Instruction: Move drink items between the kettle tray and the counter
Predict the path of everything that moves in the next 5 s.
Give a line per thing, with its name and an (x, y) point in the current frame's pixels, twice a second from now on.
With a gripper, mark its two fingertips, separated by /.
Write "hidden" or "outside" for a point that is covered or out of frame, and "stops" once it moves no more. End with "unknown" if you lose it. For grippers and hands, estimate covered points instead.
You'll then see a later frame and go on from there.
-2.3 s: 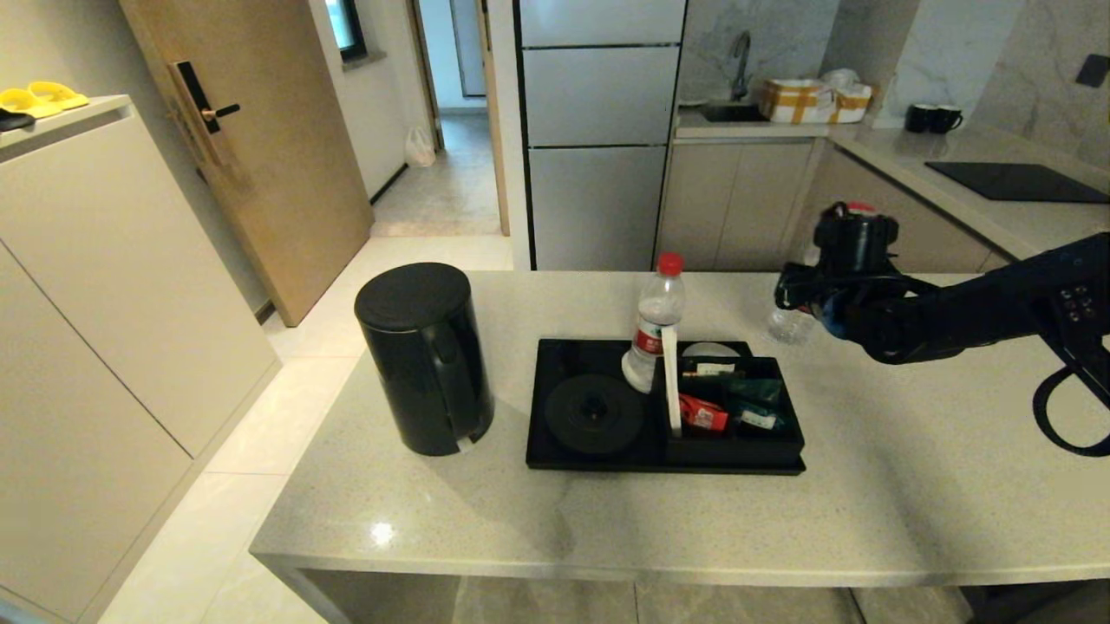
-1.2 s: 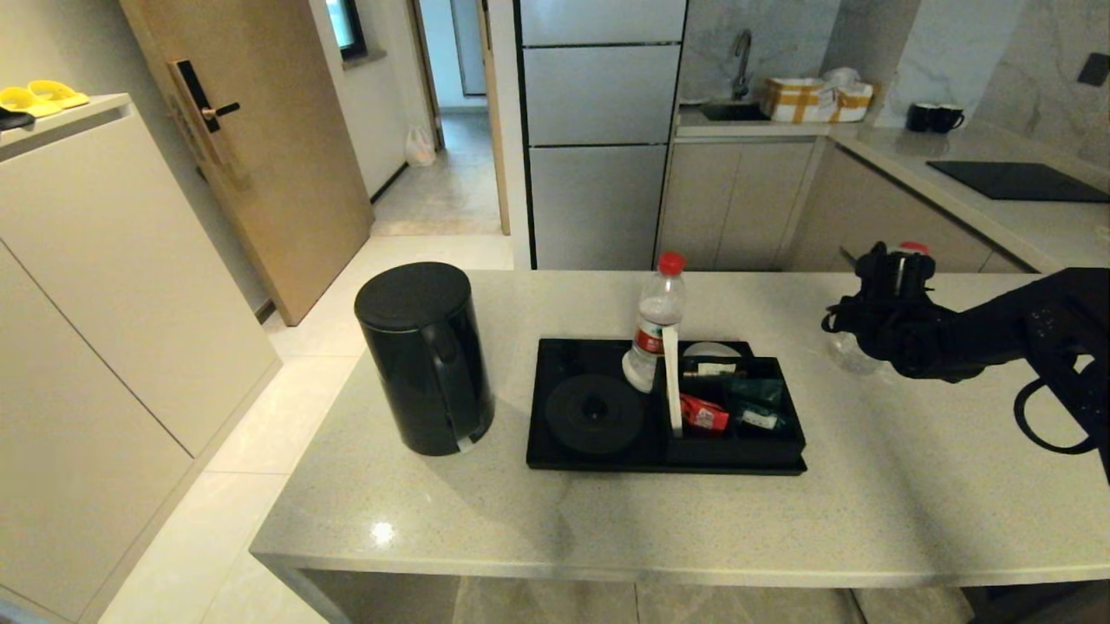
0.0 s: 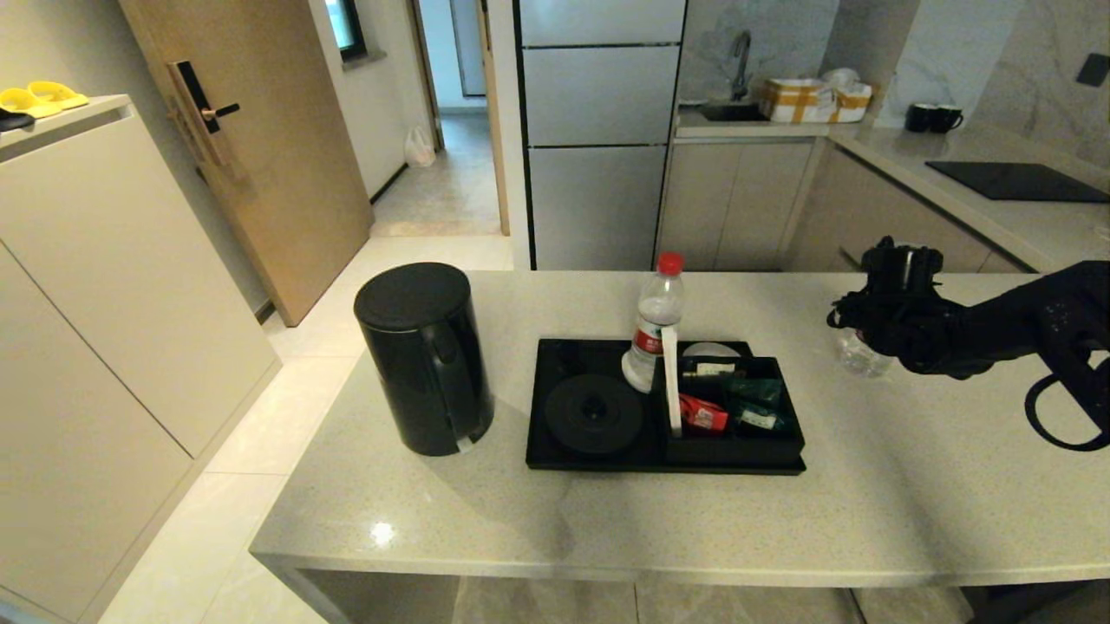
robot's right gripper: (848, 302)/(915, 315) (847, 285)/(923, 298) (851, 247)/(937, 261) (843, 201)/(942, 216) (794, 230)/(886, 245) (748, 263)/(833, 274) (672, 300)/(749, 305) (645, 293)/(721, 300) (624, 288)/(696, 293) (631, 283)/(697, 290) (630, 294)/(695, 300)

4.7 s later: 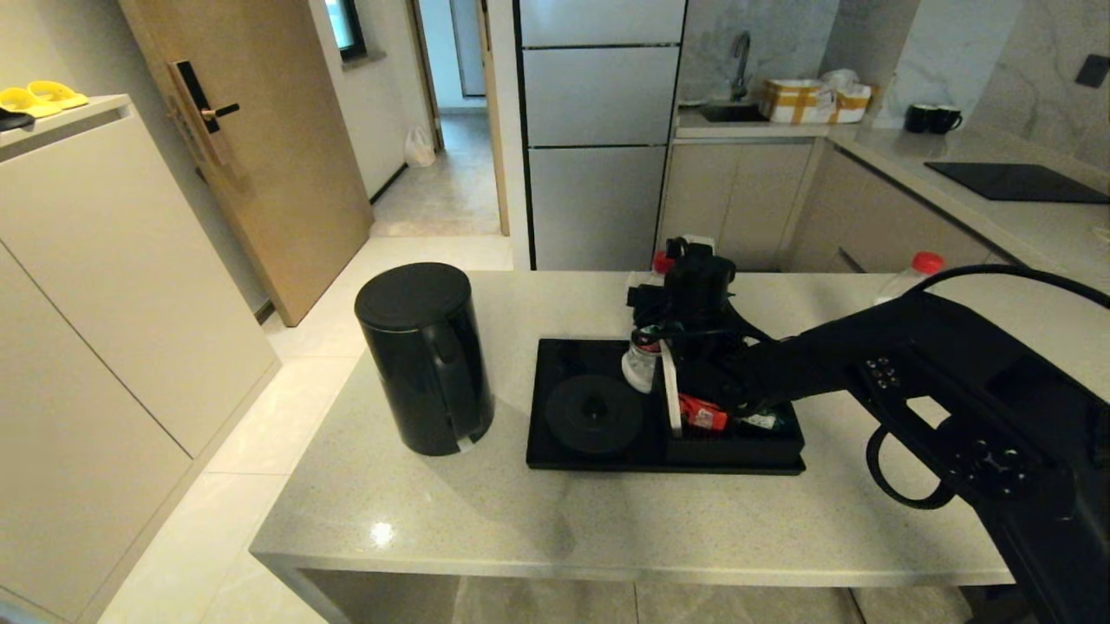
clear water bottle with red cap: (652, 319) (656, 317) (663, 314) (683, 290) (761, 253) (865, 279) (990, 354) (989, 391) (978, 403) (994, 396) (1026, 384)
robot's right gripper: (630, 285)/(696, 291) (630, 297)/(694, 302) (647, 297)/(681, 300) (663, 269)/(695, 273) (736, 226)/(773, 235) (851, 250)/(898, 263) (955, 323)/(1009, 338) (962, 372)/(1011, 392) (933, 406)/(974, 429) (947, 394)/(993, 413) (994, 380)/(1044, 400)

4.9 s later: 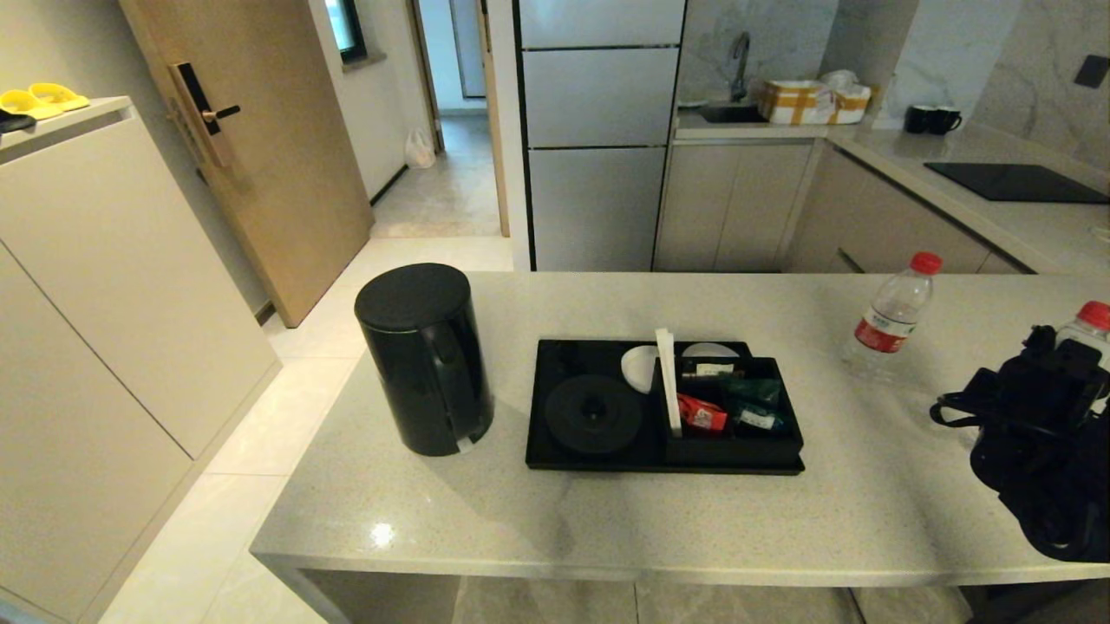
clear water bottle with red cap: (1030, 380) (1014, 395) (995, 413) stops
robot's right gripper: (992, 376)/(1042, 396) (979, 400)/(1027, 419) (953, 425)/(1000, 443) (927, 436)/(995, 462) (902, 438)/(987, 469) (897, 443)/(990, 473) (935, 406)/(1045, 431) (1015, 273)/outside outside outside outside

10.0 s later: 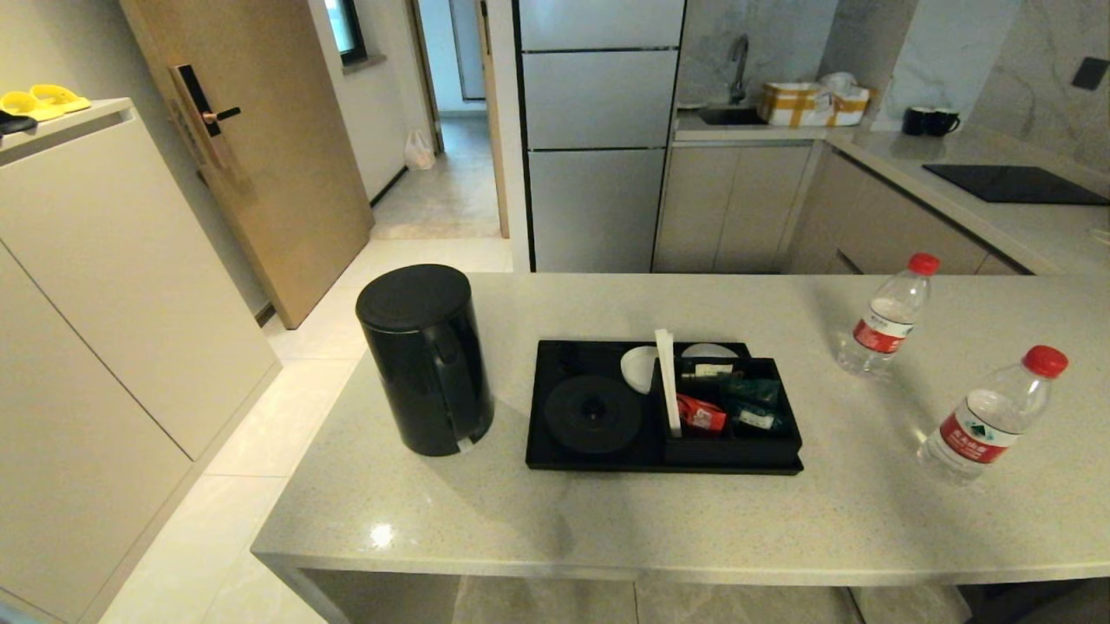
robot's right gripper: outside outside outside outside outside outside outside outside (891, 305)/(894, 305) (890, 339)/(893, 339) (908, 341)/(911, 341)

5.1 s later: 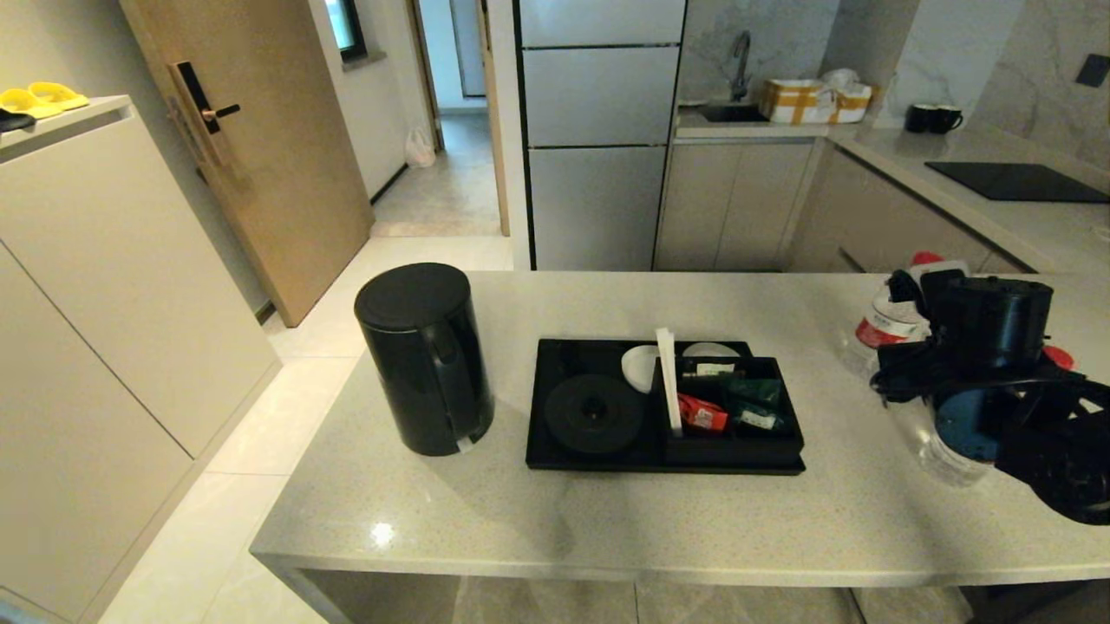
clear water bottle with red cap: (989, 418) (989, 418) (989, 418) (989, 418) (989, 418) (989, 418) (990, 414) (990, 410) (990, 410) (995, 379) (834, 283)
robot's right gripper: (921, 345)/(924, 344) (1044, 386)/(1048, 385) (1054, 400)/outside (927, 426)/(1018, 417) (924, 406)/(1030, 420) (939, 409)/(1050, 434) (941, 397)/(1044, 426) (926, 411)/(1001, 432) (938, 421)/(984, 434) (935, 390)/(980, 402) (779, 309)/(819, 314)

